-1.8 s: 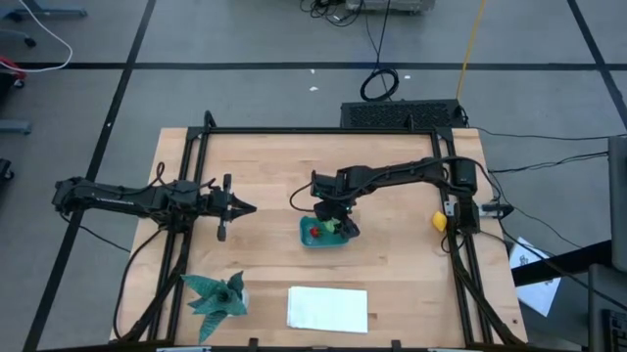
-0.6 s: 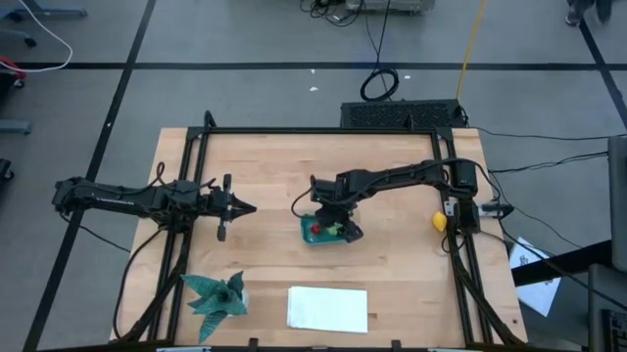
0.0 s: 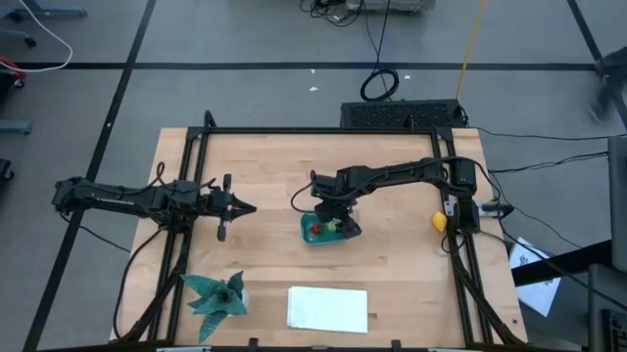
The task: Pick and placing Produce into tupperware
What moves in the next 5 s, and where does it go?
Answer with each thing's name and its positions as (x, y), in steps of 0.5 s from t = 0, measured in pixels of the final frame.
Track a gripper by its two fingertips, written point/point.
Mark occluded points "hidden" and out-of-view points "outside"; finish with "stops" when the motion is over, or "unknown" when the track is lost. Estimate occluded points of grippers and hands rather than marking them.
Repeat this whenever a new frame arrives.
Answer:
robot's right gripper: (335, 232)/(329, 220) (335, 235)/(329, 224) (334, 234)/(328, 223) (334, 235)/(327, 222) (333, 234)/(327, 221) (333, 232)/(327, 218) (333, 233)/(326, 217) (333, 230)/(326, 214) (328, 227)/(322, 210) (326, 221)/(323, 214) (322, 213)/(322, 213)

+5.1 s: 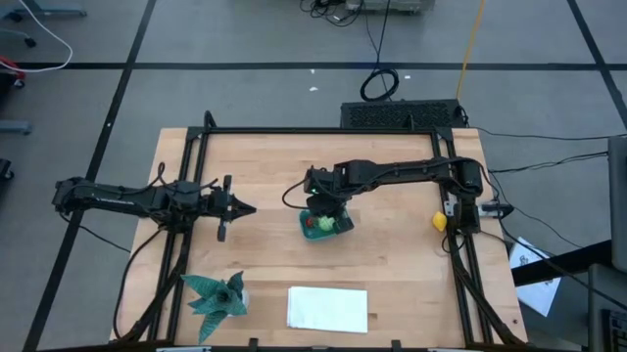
robot's right gripper: (322, 213)/(322, 213) (323, 209)/(323, 209) (327, 195)/(327, 195) (329, 196)/(329, 196) (331, 199)/(331, 199) (334, 203)/(334, 203) (336, 210)/(336, 210) (337, 214)/(337, 214) (336, 214)/(336, 214) (334, 203)/(334, 203) (329, 198)/(329, 198)

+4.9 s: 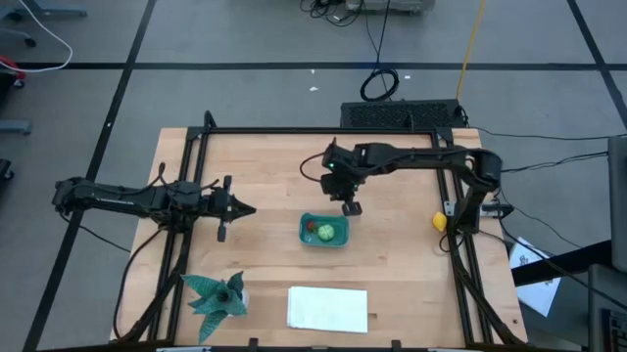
robot's right gripper: (330, 199)/(330, 199) (324, 195)/(324, 195) (337, 196)/(337, 196) (348, 192)/(348, 192) (357, 192)/(357, 192) (362, 196)/(362, 196) (362, 195)/(362, 195) (362, 195)/(362, 195) (366, 197)/(366, 197) (377, 193)/(377, 193) (389, 190)/(389, 190)

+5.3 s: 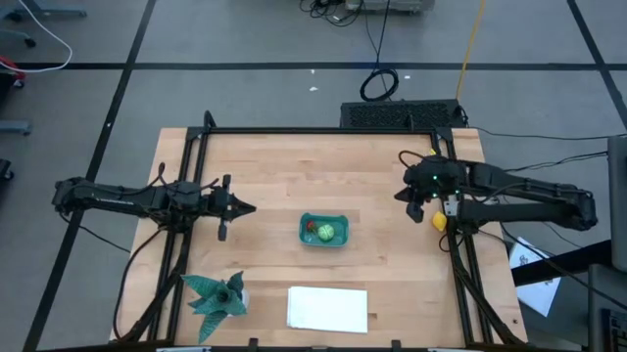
robot's right gripper: (394, 196)/(394, 196) (403, 208)/(403, 208) (424, 213)/(424, 213) (431, 216)/(431, 216) (432, 220)/(433, 219) (431, 217)/(431, 216) (432, 217)/(432, 217) (441, 217)/(442, 217) (437, 218)/(437, 217) (431, 223)/(437, 218) (427, 226)/(436, 218)

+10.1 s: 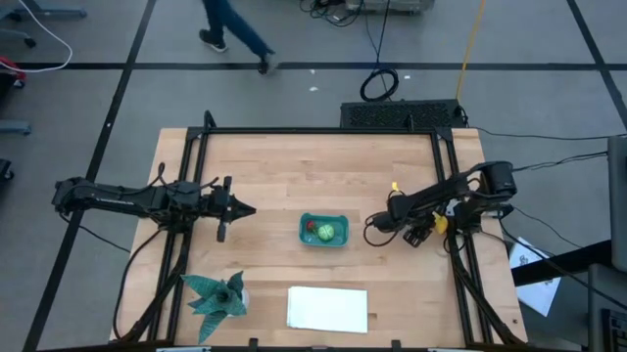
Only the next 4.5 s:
robot's right gripper: (432, 228)/(441, 215) (436, 232)/(444, 218) (440, 233)/(445, 223) (440, 240)/(447, 228) (441, 243)/(447, 230) (443, 241)/(447, 231) (443, 238)/(447, 227) (436, 237)/(441, 227) (433, 237)/(438, 227) (430, 236)/(434, 226)

